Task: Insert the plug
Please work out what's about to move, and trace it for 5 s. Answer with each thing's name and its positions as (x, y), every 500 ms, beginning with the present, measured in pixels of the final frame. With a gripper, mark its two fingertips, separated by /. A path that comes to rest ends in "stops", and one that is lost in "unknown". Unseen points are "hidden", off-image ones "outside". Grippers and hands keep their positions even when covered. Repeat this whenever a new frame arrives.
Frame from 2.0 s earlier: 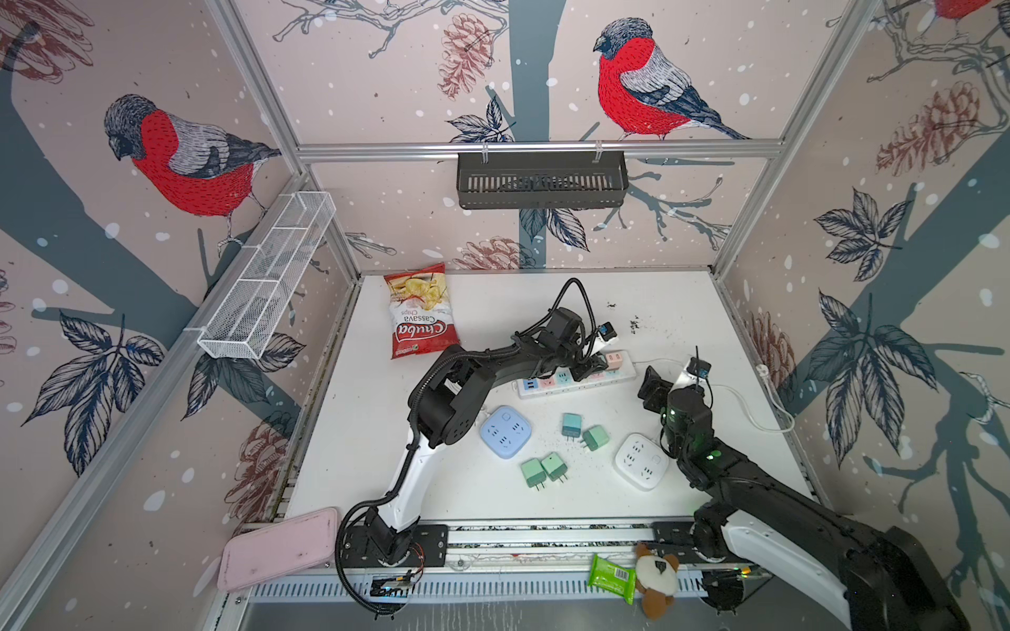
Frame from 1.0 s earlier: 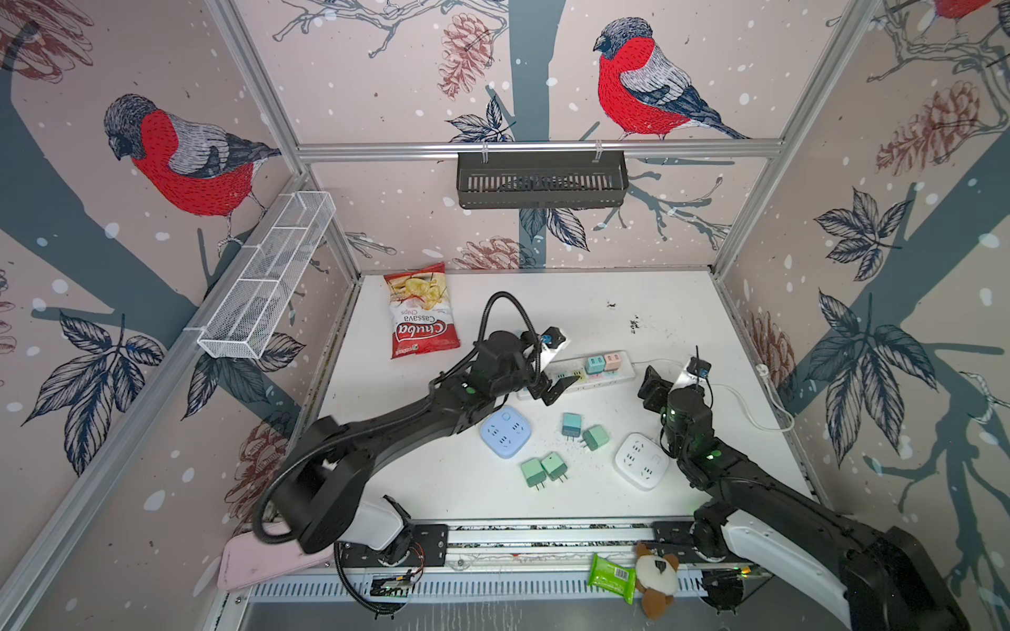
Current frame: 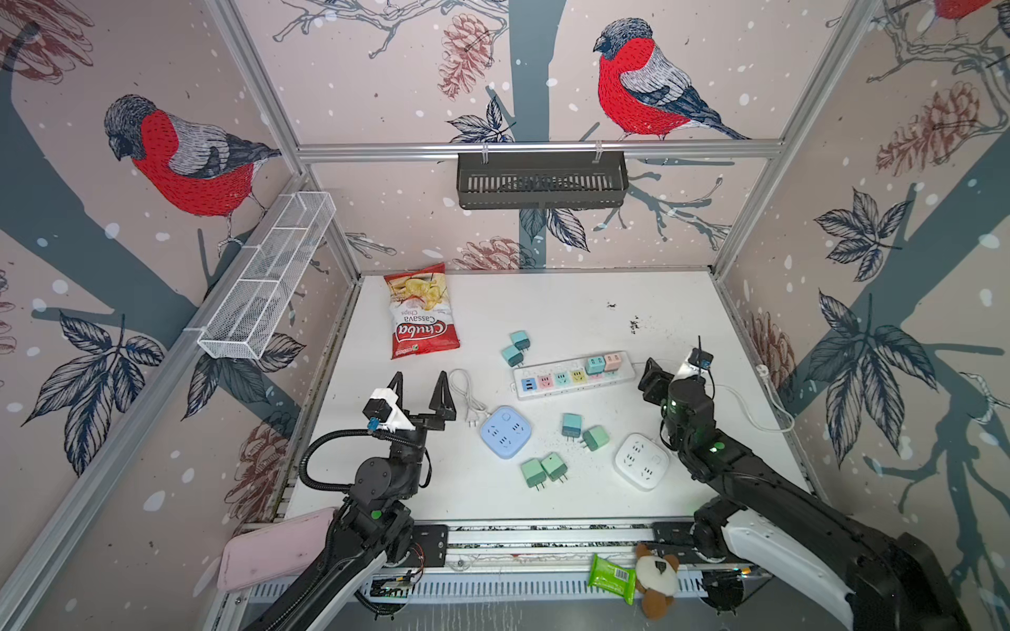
light green plug: (595, 437) hidden hidden (595, 437) (593, 438) hidden hidden hidden (608, 405) (602, 380) (594, 365)
robot's left gripper: (402, 373)/(444, 372) (406, 373)/(447, 374) (422, 378)/(463, 380) stops
robot's right gripper: (649, 360)/(678, 371) (594, 392)/(616, 393) (571, 435)/(593, 431) (587, 452)/(610, 449) (581, 451)/(607, 448) (582, 435)/(605, 434) (581, 431)/(599, 429) (582, 430)/(599, 428) (593, 404)/(611, 403) (591, 379)/(608, 377) (590, 351)/(609, 344)

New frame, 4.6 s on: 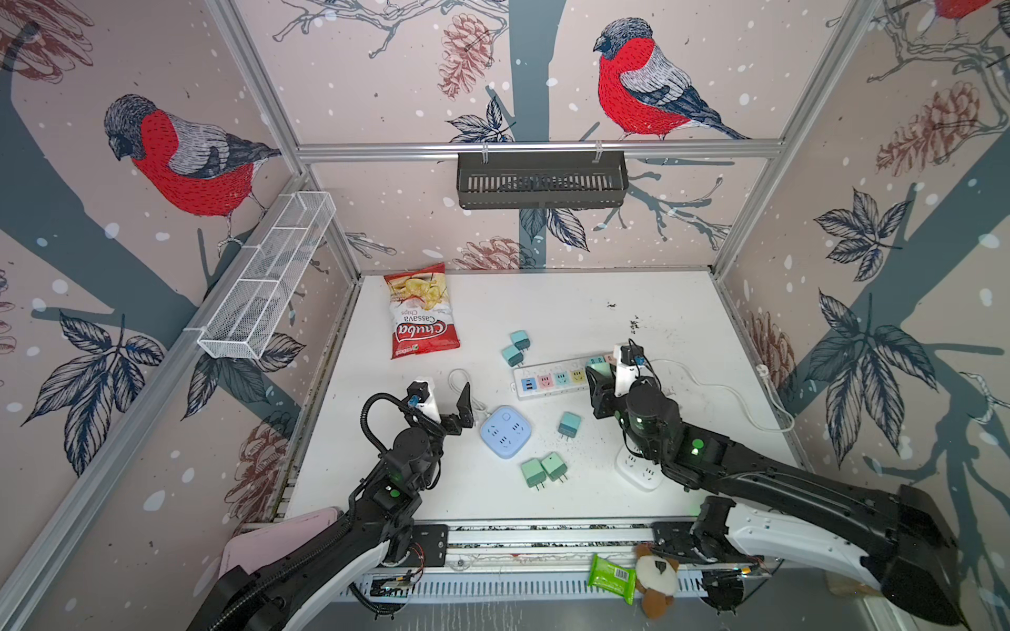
light green plug: (600, 372) (593, 363) (578, 370) (569, 386) (571, 400) (570, 409) (571, 414) (570, 417) (542, 395) hidden hidden
robot's left gripper: (426, 383)/(467, 384) (428, 373)/(469, 372) (442, 345)/(481, 347) (498, 371)/(525, 386) (516, 375)/(539, 395) (554, 390)/(573, 411) (562, 395)/(578, 415) (577, 407)/(584, 416) (547, 386)/(555, 392) (519, 359)/(528, 365) (541, 362)/(547, 372)
robot's right gripper: (587, 369)/(605, 366) (590, 353)/(608, 345) (559, 372)/(575, 358) (555, 388)/(570, 372) (560, 405)/(573, 386) (555, 418)/(567, 397) (557, 422)/(569, 401) (559, 424)/(571, 404) (567, 426)/(595, 389) (635, 356)/(676, 348) (681, 354)/(714, 371)

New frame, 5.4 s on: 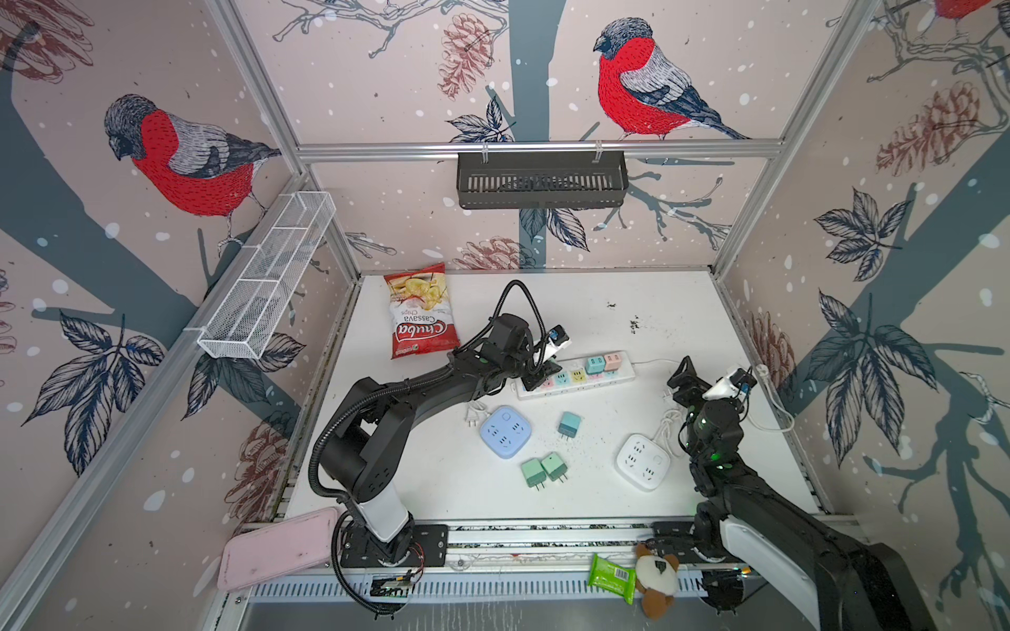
robot's left gripper: (556, 359)/(561, 369) (560, 356)/(564, 366) (583, 359)/(586, 369) (587, 356)/(591, 366) (587, 358)/(591, 367) (588, 359)/(591, 369) (585, 360)/(589, 369) (580, 367)/(584, 376) (571, 365)/(578, 381) (550, 338)/(570, 376) (458, 359)/(496, 375)

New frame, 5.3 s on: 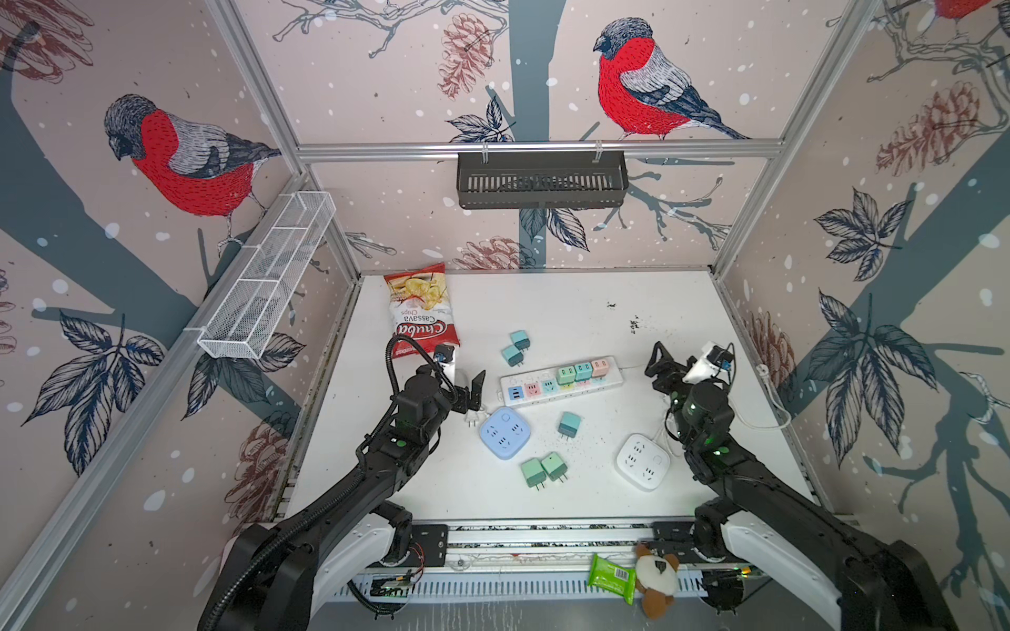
teal plug: (568, 424) (568, 424) hidden hidden hidden hidden hidden hidden hidden hidden (609, 396)
robot's left gripper: (445, 362)/(483, 372) (418, 367)/(460, 365) (407, 378)/(445, 365) (433, 336)/(469, 325) (457, 315)/(492, 309) (480, 302)/(514, 301) (484, 291)/(519, 290) (484, 288)/(518, 287) (485, 288)/(518, 287) (480, 295)/(514, 294) (466, 284)/(506, 284)
robot's right gripper: (658, 344)/(689, 357) (580, 394)/(614, 393) (549, 418)/(582, 412) (541, 419)/(575, 413) (555, 419)/(584, 415) (565, 422)/(585, 419) (562, 420)/(579, 417) (562, 421)/(578, 418) (561, 424)/(578, 420) (564, 421)/(580, 417) (590, 401)/(607, 396)

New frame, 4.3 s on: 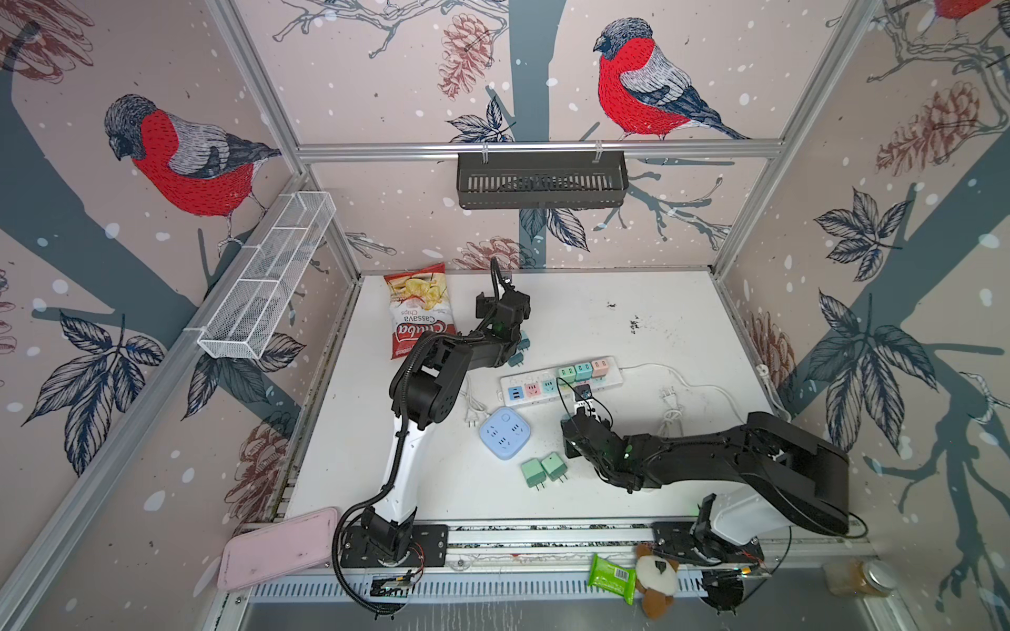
teal plug: hidden hidden (612, 385) (597, 371) (579, 375) (563, 391) (559, 396) (561, 395) (532, 384) (500, 377) (504, 384)
robot's left gripper: (483, 293)/(517, 292) (472, 284)/(510, 283) (456, 299)/(497, 300) (472, 342)/(501, 356) (496, 367)/(516, 390) (522, 378)/(537, 403) (557, 387)/(568, 407) (566, 390)/(571, 398) (544, 384)/(552, 393) (492, 368)/(501, 373) (506, 380)/(515, 388)
robot's right gripper: (562, 423)/(578, 419) (578, 411)/(595, 407) (600, 384)/(617, 377) (576, 379)/(592, 366) (568, 381)/(582, 364) (554, 399)/(566, 380) (547, 410)/(559, 389) (552, 406)/(564, 387) (545, 421)/(573, 376) (586, 361)/(627, 334) (667, 359)/(707, 369)

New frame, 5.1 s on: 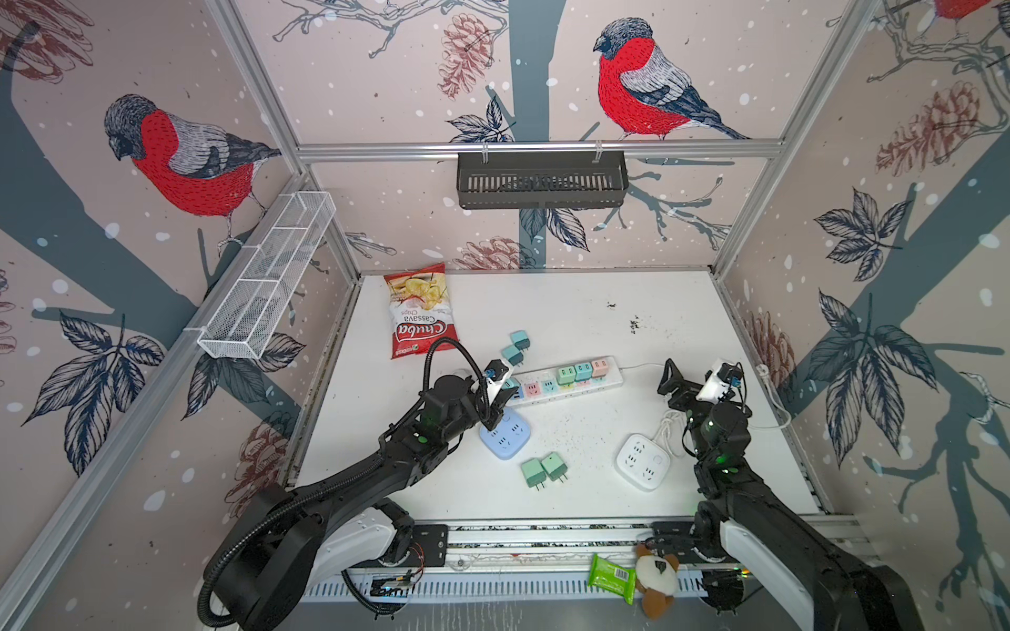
teal plug: (508, 386) (522, 383) hidden hidden hidden hidden hidden hidden hidden hidden (546, 379)
robot's left gripper: (509, 379)/(517, 388) (525, 373)/(532, 383) (532, 365)/(538, 375) (542, 357)/(547, 367) (551, 365)/(555, 375) (555, 368)/(559, 378) (554, 372)/(558, 382) (554, 375)/(558, 384) (556, 374)/(559, 383) (537, 351)/(555, 387) (452, 372)/(489, 390)
robot's right gripper: (668, 361)/(706, 372) (660, 361)/(695, 370) (658, 361)/(693, 369) (656, 361)/(691, 369) (656, 361)/(691, 369) (655, 361)/(690, 369) (655, 361)/(690, 369) (655, 361)/(690, 369) (655, 361)/(690, 369) (654, 361)/(689, 368) (647, 362)/(682, 366)

